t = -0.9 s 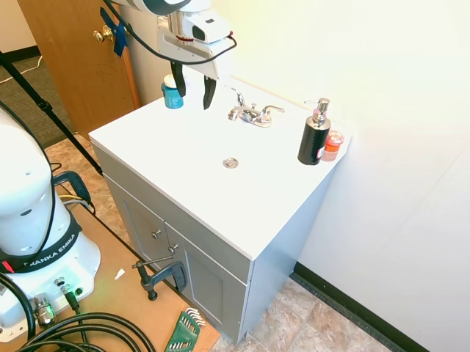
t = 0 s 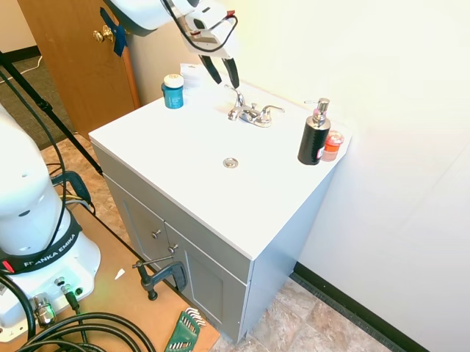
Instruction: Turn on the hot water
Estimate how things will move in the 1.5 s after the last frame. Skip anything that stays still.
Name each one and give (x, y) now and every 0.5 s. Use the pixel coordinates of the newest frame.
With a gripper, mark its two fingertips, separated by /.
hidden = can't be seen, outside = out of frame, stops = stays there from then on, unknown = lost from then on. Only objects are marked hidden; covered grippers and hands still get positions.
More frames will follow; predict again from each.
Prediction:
white robot gripper with black fingers: (219, 83)/(236, 88) (230, 81)/(246, 83) (233, 90)/(248, 92) (234, 100)/(248, 102)

